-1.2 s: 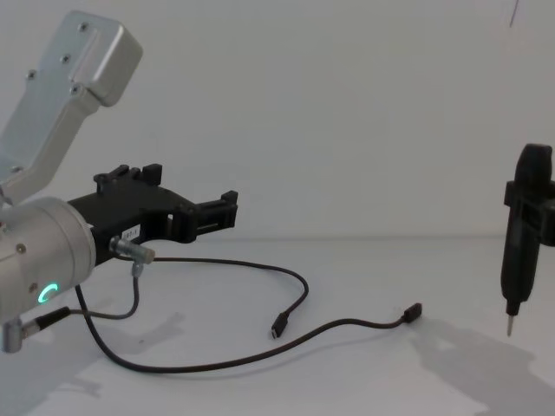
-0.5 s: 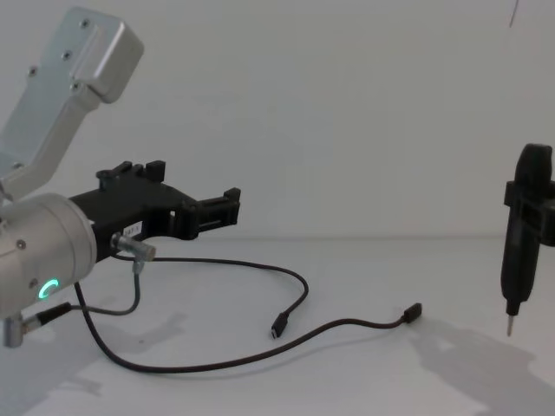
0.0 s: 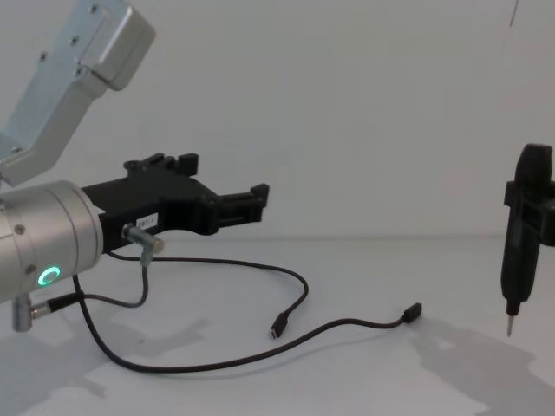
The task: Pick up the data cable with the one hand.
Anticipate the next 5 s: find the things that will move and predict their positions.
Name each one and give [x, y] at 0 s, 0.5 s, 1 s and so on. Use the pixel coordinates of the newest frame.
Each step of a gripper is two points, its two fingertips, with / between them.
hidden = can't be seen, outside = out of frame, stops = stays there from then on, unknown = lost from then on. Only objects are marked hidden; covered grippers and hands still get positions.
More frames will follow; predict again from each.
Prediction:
black data cable: [231, 310] [231, 310] [231, 310] [231, 310] [231, 310] [231, 311] [230, 311] [229, 312] [233, 307] [235, 299] [231, 300]
black electric screwdriver: [524, 234] [524, 234] [524, 234] [524, 234] [524, 234] [524, 234] [524, 234] [524, 234] [524, 234] [516, 217] [496, 175]
left gripper: [192, 164]/[263, 194] [241, 212]/[308, 248] [269, 270]/[332, 308] [293, 300]/[355, 334] [315, 310]/[373, 343] [333, 313]/[375, 339] [346, 314]/[366, 327] [353, 316]/[360, 322] [354, 297]/[361, 303] [347, 269]/[355, 275] [342, 268]/[350, 275]
right gripper: [511, 194]/[532, 190] [511, 194]/[532, 190] [511, 194]/[532, 190] [511, 194]/[532, 190] [511, 194]/[532, 190] [511, 194]/[532, 190] [511, 194]/[532, 190] [511, 194]/[532, 190] [511, 194]/[532, 190] [504, 177]/[526, 174] [488, 133]/[509, 133]

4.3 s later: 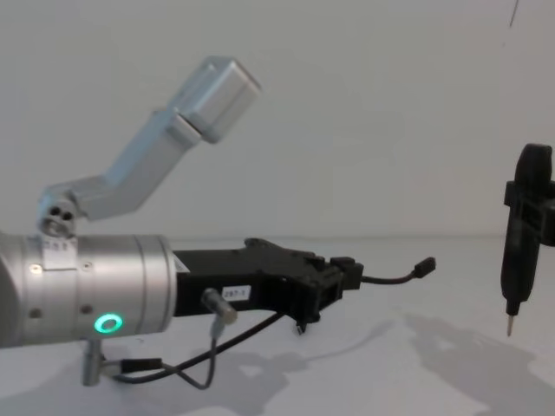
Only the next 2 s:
black electric screwdriver: [524, 234] [504, 192] [484, 150] [463, 150] [466, 164]
left gripper: [349, 270]/[357, 276] [344, 268]/[352, 275] [338, 267]/[346, 275] stops
right gripper: [511, 194]/[532, 190] [495, 150]/[516, 149] [478, 107]/[499, 109] [457, 107]/[478, 109] [459, 121]/[480, 121]

